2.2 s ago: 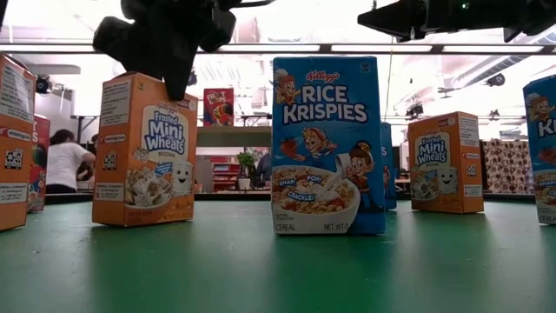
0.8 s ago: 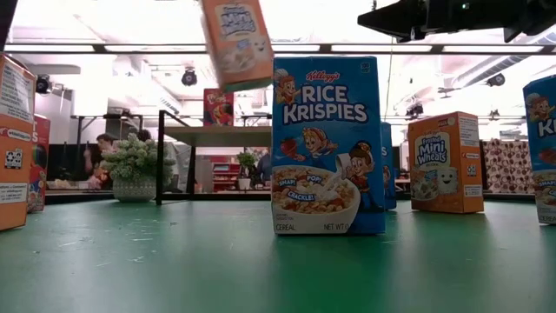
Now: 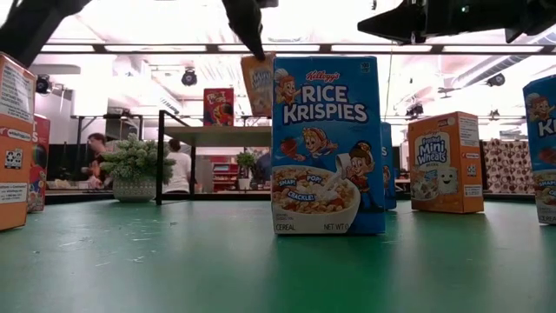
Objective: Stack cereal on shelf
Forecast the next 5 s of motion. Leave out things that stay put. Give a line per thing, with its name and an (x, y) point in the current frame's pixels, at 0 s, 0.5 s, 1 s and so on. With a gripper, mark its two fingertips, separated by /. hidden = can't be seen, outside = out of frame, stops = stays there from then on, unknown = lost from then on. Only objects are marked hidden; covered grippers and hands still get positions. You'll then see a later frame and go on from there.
orange Mini Wheats box: (262, 85) (270, 99) (271, 101) (272, 103) (273, 103) stops
robot's left gripper: (263, 62)/(262, 61) (267, 73)/(267, 73) (269, 79)/(269, 79) (266, 76)/(266, 78) (256, 47)/(256, 41) (251, 8)/outside (228, 7)/outside (201, 22)/(201, 16) (195, 31)/(195, 25) (194, 35)/(194, 30) (194, 35)/(194, 31)
robot's right gripper: (357, 27)/(357, 27) (357, 32)/(357, 32) (357, 32)/(357, 32) (357, 32)/(357, 32) (357, 33)/(356, 33) (338, 66)/(338, 66) (308, 68)/(308, 69) (283, 72)/(283, 72) (273, 102)/(273, 102) (279, 116)/(279, 116) (275, 114)/(276, 114)

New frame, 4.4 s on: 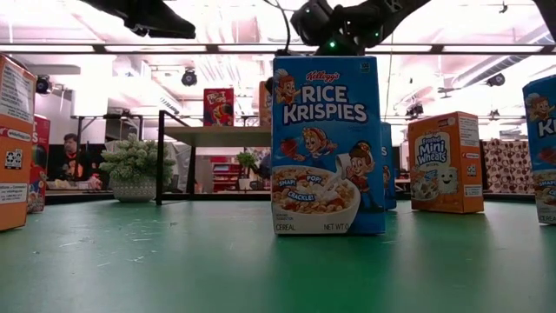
robot's right gripper: (278, 115)/(278, 115) (277, 115)/(278, 115) (271, 128)/(271, 128) (273, 125)/(273, 125) (281, 130)/(281, 130) (302, 119)/(302, 119) (293, 116)/(293, 116) (291, 113)/(291, 113) (293, 118)/(294, 118) (268, 129)/(269, 129) (270, 128)/(270, 128)

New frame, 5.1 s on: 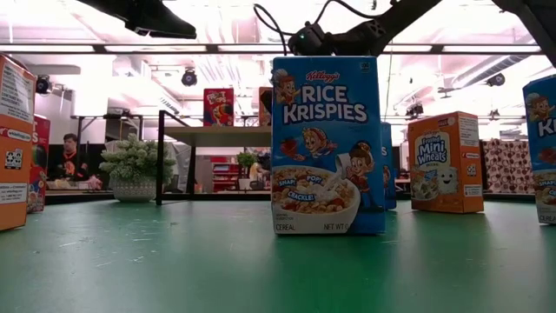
blue Rice Krispies box: (369, 166) (369, 166) (369, 166) (369, 166) (369, 166) (369, 166) (369, 166) (369, 166) (369, 159) (339, 96) (321, 58)
robot's right gripper: (269, 127)/(269, 127) (271, 128)/(272, 128) (270, 112)/(270, 112) (318, 80)/(318, 80) (358, 98)/(358, 98) (365, 113)/(363, 116) (372, 126)/(365, 130) (369, 128)/(364, 131) (366, 121)/(364, 124) (335, 46)/(335, 52) (320, 47)/(321, 49)

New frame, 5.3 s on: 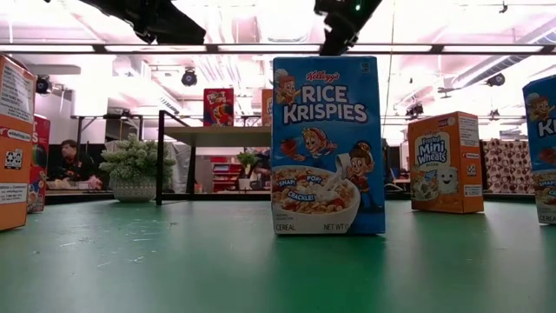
robot's right gripper: (316, 67)/(317, 67) (315, 89)/(316, 89) (314, 89)/(316, 90) (306, 57)/(309, 62) (313, 102)/(313, 102) (319, 118)/(319, 118) (310, 117)/(310, 117) (306, 116)/(306, 116) (309, 117)/(309, 117) (312, 119)/(313, 119) (314, 119)/(314, 119)

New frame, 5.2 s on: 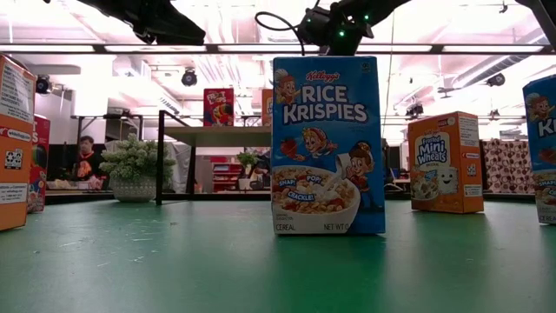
red Froot Loops box: (21, 163) (21, 163) (21, 163) (21, 163) (21, 163) (21, 163) (21, 163) (21, 163) (25, 163) (46, 146) (151, 79)
robot's left gripper: (202, 42)/(203, 35) (203, 41)/(203, 34) (203, 41)/(203, 33) (201, 46)/(202, 36) (168, 67)/(180, 44) (37, 71)/(64, 67) (2, 94)/(34, 98) (6, 111)/(37, 116) (7, 127)/(35, 132) (28, 117)/(43, 117) (166, 34)/(171, 27)
robot's right gripper: (314, 119)/(314, 119) (314, 118)/(314, 118) (315, 81)/(315, 81) (320, 71)/(321, 71) (323, 63)/(323, 63) (327, 75)/(327, 75) (328, 78)/(328, 78) stops

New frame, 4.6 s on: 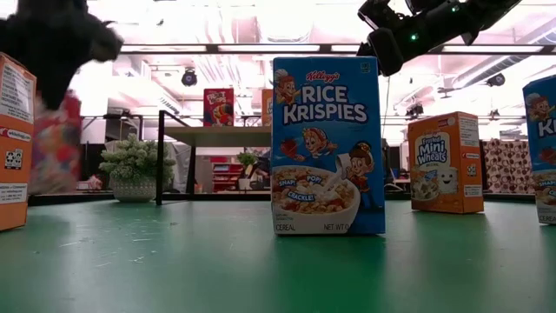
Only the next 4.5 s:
red Froot Loops box: (51, 142) (176, 63) (223, 52) (217, 86) (214, 96) (213, 99) stops
robot's left gripper: (49, 105)/(62, 104) (189, 22)/(192, 15) (234, 29)/(234, 30) (216, 71)/(213, 70) (213, 78)/(210, 78) (216, 86)/(212, 86) (217, 85)/(212, 86) (220, 76)/(217, 78) (224, 70)/(222, 70) (227, 71)/(227, 71)

